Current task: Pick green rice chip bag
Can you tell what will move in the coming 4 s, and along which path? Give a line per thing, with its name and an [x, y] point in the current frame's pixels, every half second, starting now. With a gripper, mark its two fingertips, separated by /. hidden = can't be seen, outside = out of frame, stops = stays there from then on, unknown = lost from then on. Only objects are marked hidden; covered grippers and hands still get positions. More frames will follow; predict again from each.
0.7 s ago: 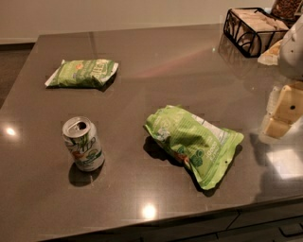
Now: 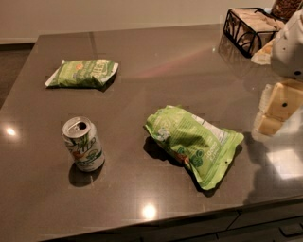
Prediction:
green rice chip bag: [193, 144] [193, 144] [193, 144] [193, 144] [193, 144] [193, 143] [190, 139] [190, 122] [189, 105]
robot gripper: [258, 138]/[252, 60] [227, 136]/[221, 65] [207, 140]/[200, 76] [194, 148]/[184, 92] [181, 156]/[168, 107] [178, 146]/[168, 112] [177, 136]/[169, 114] [179, 118]/[170, 97] [180, 100]/[170, 80]

